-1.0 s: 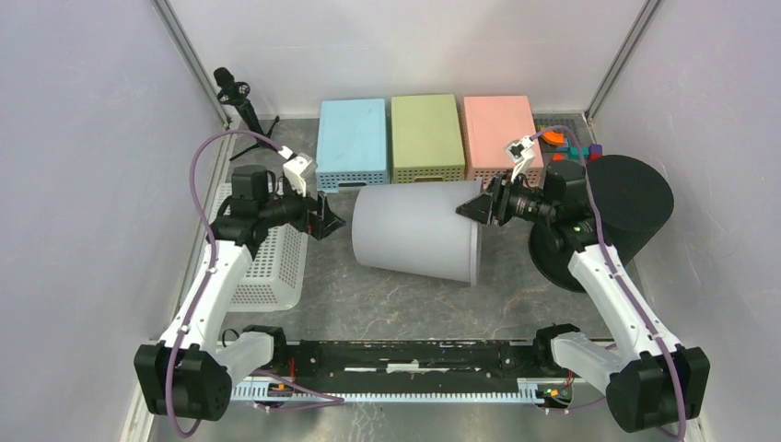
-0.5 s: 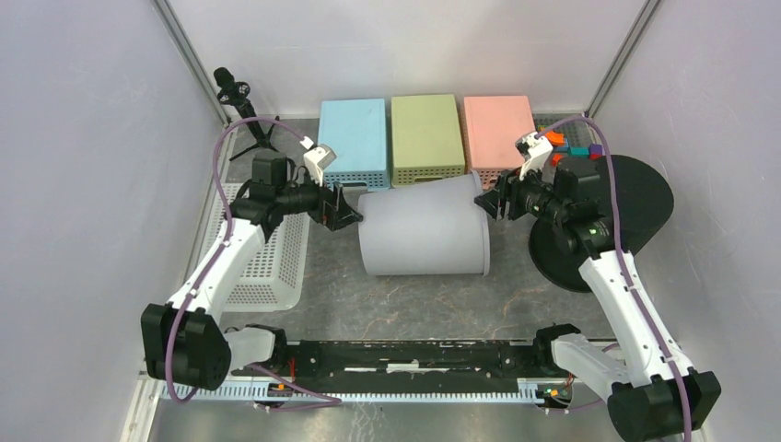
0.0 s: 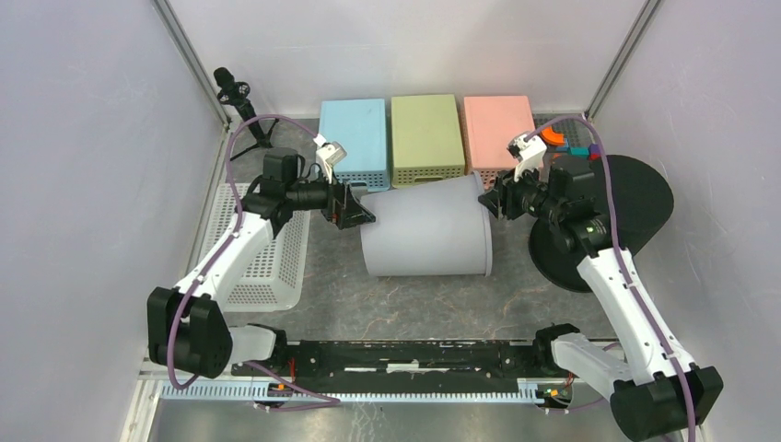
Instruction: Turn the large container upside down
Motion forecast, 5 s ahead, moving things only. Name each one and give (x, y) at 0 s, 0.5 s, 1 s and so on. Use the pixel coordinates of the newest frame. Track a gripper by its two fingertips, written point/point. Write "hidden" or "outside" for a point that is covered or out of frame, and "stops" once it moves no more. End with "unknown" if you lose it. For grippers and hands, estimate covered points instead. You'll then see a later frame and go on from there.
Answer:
large gray container: (428, 227) (430, 217) (432, 206) (431, 200) (422, 211) (412, 221) (407, 225) (414, 217) (428, 218) (434, 219) (434, 219)
robot's left gripper: (361, 203)/(375, 218) (365, 206)/(379, 221) (371, 210)/(384, 224) (368, 184)/(381, 201) (371, 174)/(382, 194) (376, 173)/(386, 191) (384, 171)/(395, 187) (395, 171)/(407, 186) (406, 181)/(417, 196) (391, 180)/(402, 204) (321, 202)/(344, 236)
robot's right gripper: (480, 197)/(492, 190) (482, 198)/(488, 194) (491, 185)/(494, 184) (492, 180)/(495, 179) (472, 222)/(474, 222) (473, 232)/(475, 232) (475, 244)/(479, 241) (476, 245)/(482, 241) (480, 238)/(487, 232) (498, 203)/(512, 187) (537, 195)/(565, 166)

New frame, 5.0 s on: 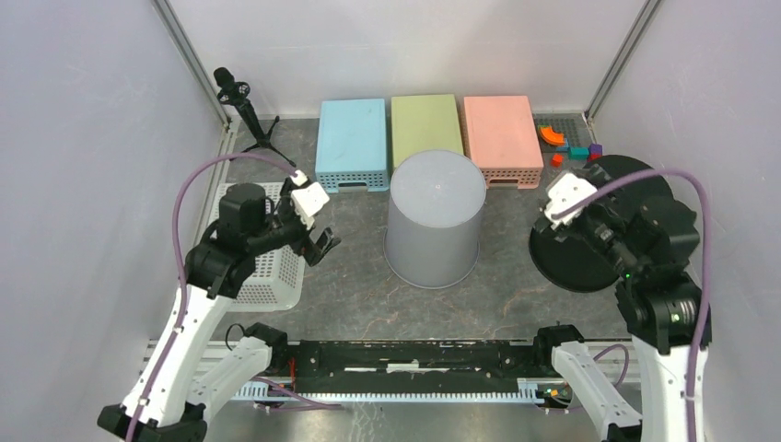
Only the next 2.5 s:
robot's left gripper: (317, 205)/(340, 238) (289, 212)/(318, 239) (284, 211)/(313, 235) (286, 211)/(315, 236) (289, 212)/(317, 239) (304, 236)/(322, 282)
robot's right gripper: (540, 197)/(571, 166) (595, 220)/(634, 187) (641, 224)/(696, 200) (641, 228)/(700, 205) (619, 238)/(673, 213) (604, 251)/(654, 224)

